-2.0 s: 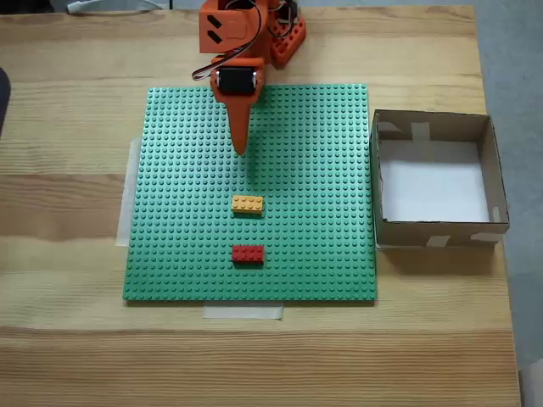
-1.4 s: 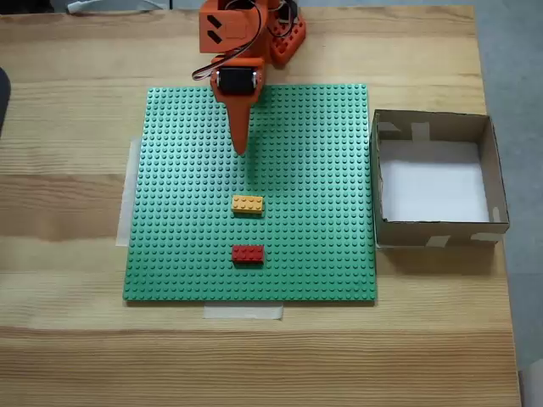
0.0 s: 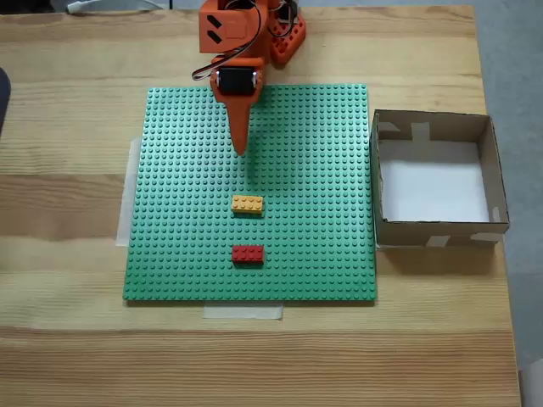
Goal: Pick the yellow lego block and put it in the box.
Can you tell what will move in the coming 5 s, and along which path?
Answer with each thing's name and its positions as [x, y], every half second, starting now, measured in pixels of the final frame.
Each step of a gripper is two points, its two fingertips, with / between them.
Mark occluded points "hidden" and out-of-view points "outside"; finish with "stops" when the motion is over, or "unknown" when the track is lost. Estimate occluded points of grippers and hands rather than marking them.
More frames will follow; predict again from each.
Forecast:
orange gripper: [240, 153]/[241, 151] [243, 152]/[243, 150] [239, 140]/[240, 138] [234, 143]/[234, 138] [230, 179]/[234, 159] [237, 205]/[240, 179] [238, 212]/[241, 185] [238, 218]/[241, 189] [242, 221]/[244, 193] stops

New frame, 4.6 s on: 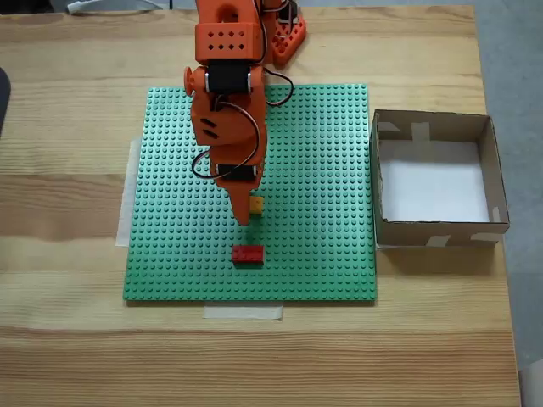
yellow lego block: [247, 204] [247, 205] [247, 205] [246, 205] [245, 204] [244, 203] [246, 198] [266, 198] [324, 184] [384, 166] [434, 137]
orange gripper: [243, 224]/[244, 196] [243, 221]/[244, 197] [243, 219]/[244, 198] [243, 216]/[244, 199] [242, 215]/[242, 198] [240, 213]/[241, 198] [243, 208]/[243, 192] [263, 209]/[262, 192] [325, 195]/[321, 178] [387, 176]/[380, 160] [440, 146]/[429, 132]

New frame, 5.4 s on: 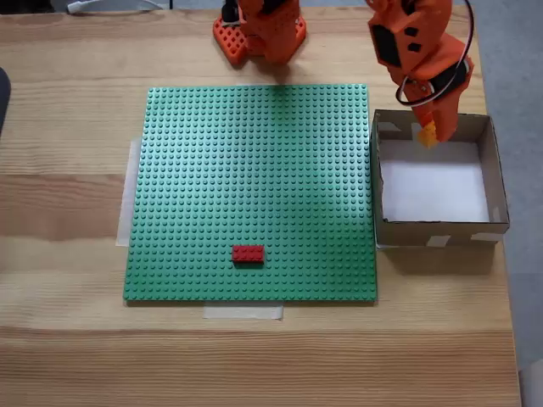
yellow lego block: [435, 131] [440, 139] [439, 150] [439, 162] [439, 173] [440, 174] [444, 192] stops
orange gripper: [444, 141]/[431, 126] [447, 149]/[434, 135] [447, 160]/[434, 146] [447, 171]/[434, 157] [446, 182]/[434, 168] [449, 184]/[436, 169] [456, 190]/[436, 168] [448, 173]/[430, 158] [408, 159]/[397, 150] [323, 165]/[320, 159] [246, 183]/[246, 178]

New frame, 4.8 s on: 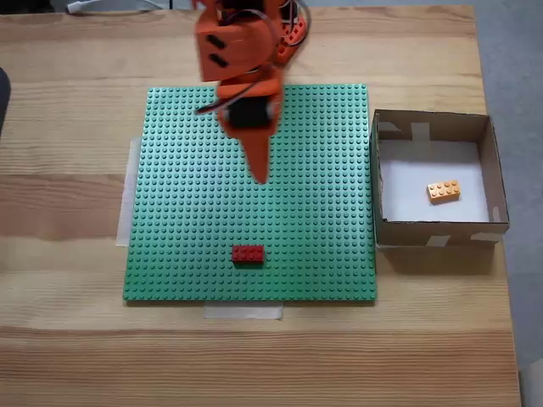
orange gripper: [261, 182]/[261, 176] [222, 185]/[223, 181] [233, 164]/[234, 162] [239, 154]/[240, 152] [243, 149]/[244, 147] [242, 152]/[242, 150] [245, 154]/[245, 151] stops

